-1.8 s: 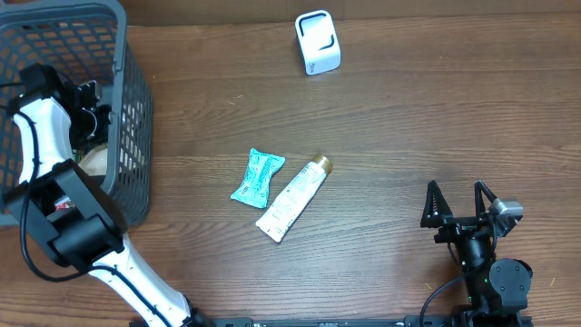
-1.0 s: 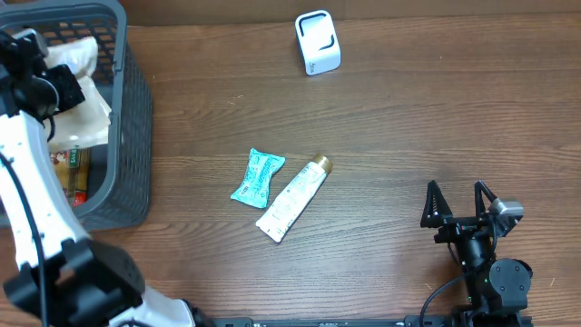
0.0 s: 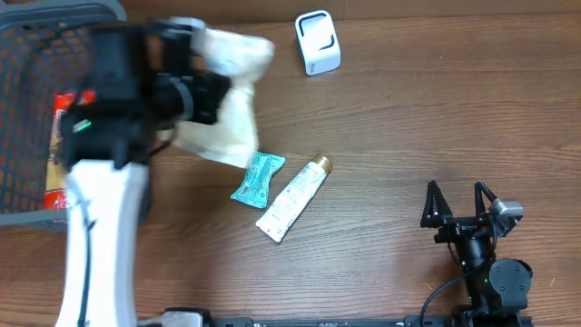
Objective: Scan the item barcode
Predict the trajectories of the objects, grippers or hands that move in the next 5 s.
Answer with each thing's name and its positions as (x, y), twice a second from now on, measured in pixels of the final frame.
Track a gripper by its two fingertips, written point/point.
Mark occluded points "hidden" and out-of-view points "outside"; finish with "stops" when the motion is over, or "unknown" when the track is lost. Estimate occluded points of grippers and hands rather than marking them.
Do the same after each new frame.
beige and brown snack pouch: (219, 98) (296, 135) (374, 172) stops
red-ended spaghetti packet: (70, 150) (70, 150) (70, 150) (70, 150) (70, 150) (70, 150) (70, 150) (71, 149) (72, 145) (66, 140) (61, 139)
robot's left gripper: (233, 88)/(233, 88) (332, 139)/(333, 139) (358, 141)/(390, 151) (278, 66)/(322, 67) (36, 78)/(84, 45) (37, 127)/(83, 105) (28, 147)/(76, 134) (64, 165)/(105, 154) (80, 158)/(85, 157) (85, 144)/(87, 143) (20, 88)/(20, 88)

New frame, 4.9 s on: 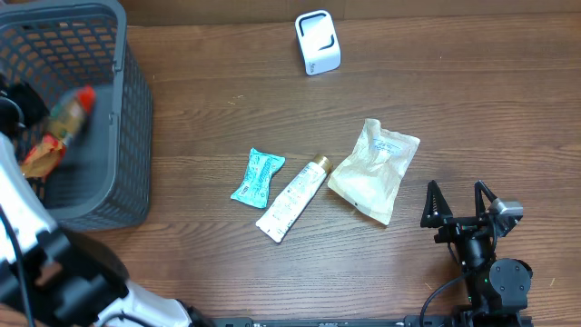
red-ended spaghetti packet: (56, 136) (82, 151) (91, 156) (91, 156) (91, 156) (91, 155) (83, 140) (109, 112) (155, 102) (219, 148) (232, 168)
robot's left gripper: (37, 102)/(37, 101) (21, 123)/(53, 101) (64, 158)/(101, 140) (79, 152)/(115, 138) (86, 155)/(112, 145) (96, 149)/(97, 148) (95, 143)/(97, 142) (7, 59)/(9, 57) (173, 80)/(175, 80) (220, 140)/(222, 139) (230, 152)/(258, 148)

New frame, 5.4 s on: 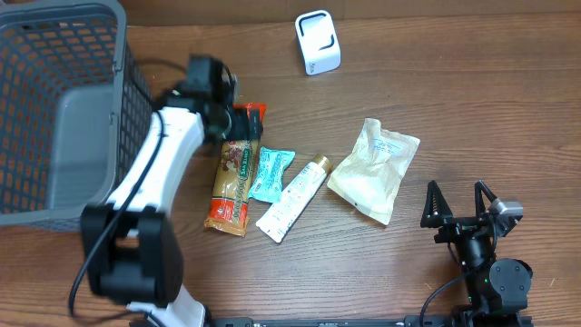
robot's left gripper: (219, 124)/(259, 121) (74, 121)/(127, 93) (53, 168)/(91, 129) stops
robot's right gripper: (432, 182)/(475, 182) (432, 182)/(475, 182) (432, 182)/(475, 182) (432, 182)/(475, 182) (432, 182)/(475, 182) (432, 182)/(475, 182) (432, 182)/(475, 182) (436, 181)/(479, 183) (413, 192)/(451, 182) (394, 183)/(429, 174) (380, 162)/(411, 161)

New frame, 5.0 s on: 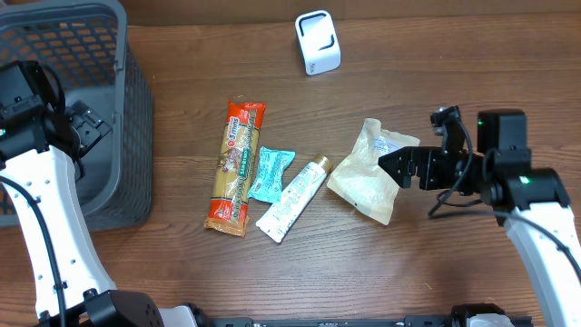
beige and brown snack pouch: (374, 172) (374, 172) (374, 172) (374, 169) (371, 153) (369, 138) (369, 172) (378, 174) (383, 179) (380, 181) (380, 183)
robot's right gripper: (380, 162)/(411, 161) (348, 184)/(388, 171) (326, 211)/(358, 182) (342, 190)/(367, 167) (367, 170)/(369, 169) (358, 129)/(359, 129) (371, 156)/(372, 156) (404, 153)/(404, 153) (411, 165)/(434, 168) (413, 142)/(443, 140) (372, 142)/(397, 127)

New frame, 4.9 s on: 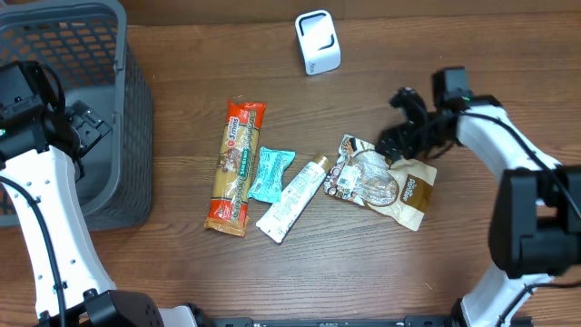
beige and brown snack pouch: (380, 181) (378, 191) (375, 202) (378, 203) (397, 172) (397, 176) (394, 178) (379, 185) (359, 187) (379, 156) (376, 127)
robot's right gripper: (376, 147)/(403, 135) (368, 158)/(387, 143) (370, 173)/(375, 170) (369, 181)/(369, 181) (409, 139)/(409, 139) (400, 150)/(419, 155) (396, 148)/(418, 144) (380, 170)/(386, 170) (359, 179)/(359, 179) (385, 133)/(385, 133) (384, 122)/(384, 122)

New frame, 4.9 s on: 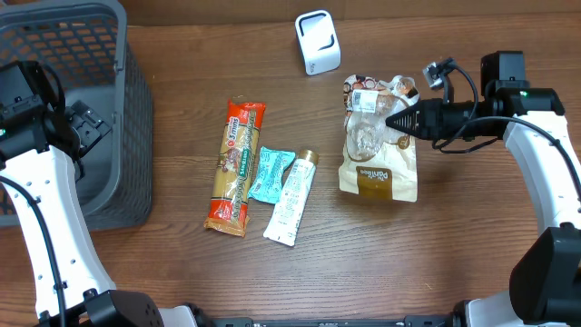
beige and brown snack pouch: (379, 139) (361, 77) (361, 51) (352, 39) (357, 48) (365, 54) (418, 77) (460, 121) (447, 165) stops
robot's right gripper: (387, 122)/(387, 122) (362, 65)/(362, 65) (355, 28)/(355, 28) (344, 37)/(344, 37) (347, 44)/(347, 44) (362, 47)/(362, 47) (427, 66)/(427, 66) (481, 111)/(481, 111) (473, 146)/(491, 168) (422, 120)/(456, 142) (343, 151)/(380, 158)

